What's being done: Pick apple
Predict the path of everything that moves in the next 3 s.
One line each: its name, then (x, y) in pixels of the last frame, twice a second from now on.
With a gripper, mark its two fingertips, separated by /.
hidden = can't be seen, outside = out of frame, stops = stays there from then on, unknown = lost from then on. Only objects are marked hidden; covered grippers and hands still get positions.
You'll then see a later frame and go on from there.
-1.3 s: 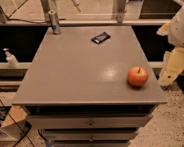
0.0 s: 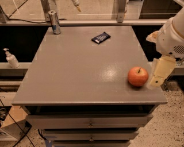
red apple: (138, 76) (138, 76) (138, 76) (138, 75) (138, 70) (135, 58) (131, 33)
robot gripper: (150, 87)/(147, 39) (141, 91)/(140, 48) (135, 94)/(135, 55) (135, 89)/(134, 61) (135, 80)/(134, 62) (131, 69)/(130, 49) (128, 48)/(127, 22)

